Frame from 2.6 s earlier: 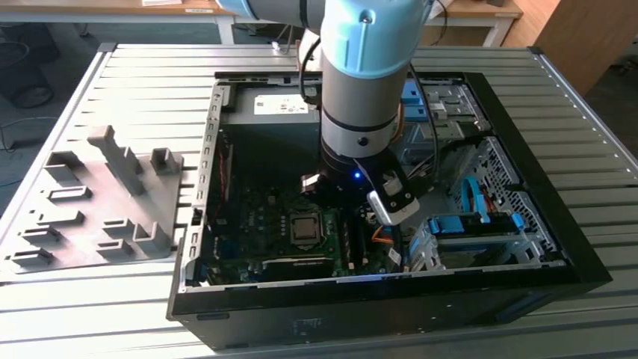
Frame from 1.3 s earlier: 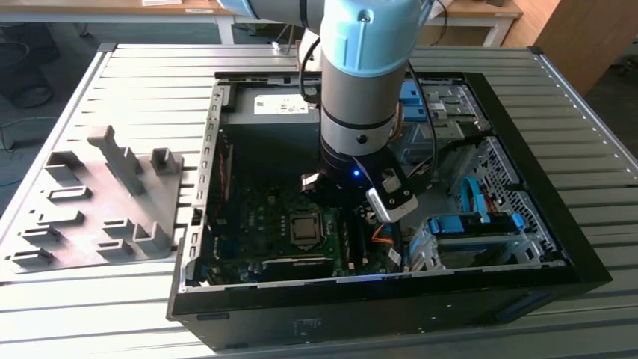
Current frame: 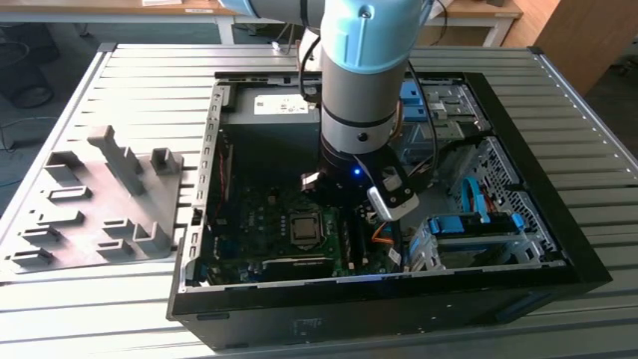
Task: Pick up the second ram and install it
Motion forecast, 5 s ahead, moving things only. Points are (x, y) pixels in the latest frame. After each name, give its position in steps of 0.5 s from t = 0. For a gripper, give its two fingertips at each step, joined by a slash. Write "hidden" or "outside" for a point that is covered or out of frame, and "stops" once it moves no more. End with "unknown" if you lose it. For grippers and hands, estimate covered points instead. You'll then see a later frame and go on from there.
gripper: (349, 215)/(347, 216) (349, 215)/(347, 215) (349, 215)/(347, 216) (349, 216)/(347, 216) (349, 217)/(346, 217) (349, 218)/(346, 218) (349, 218)/(346, 218) (350, 218)/(346, 218) (352, 213)/(345, 213) (352, 203)/(347, 204) (350, 198)/(350, 198)

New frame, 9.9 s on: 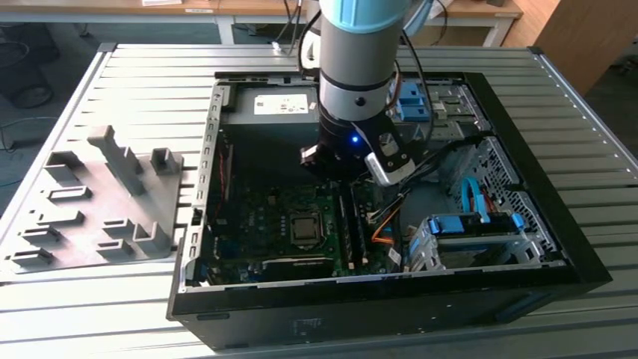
gripper: (346, 192)/(345, 192) (347, 199)/(347, 199) (349, 209)/(349, 209) (350, 220)/(350, 220) (351, 227)/(351, 227) (351, 229)/(351, 229) (351, 231)/(351, 231) (351, 230)/(351, 230) (352, 224)/(352, 224) (350, 212)/(349, 212) (349, 206)/(349, 206)

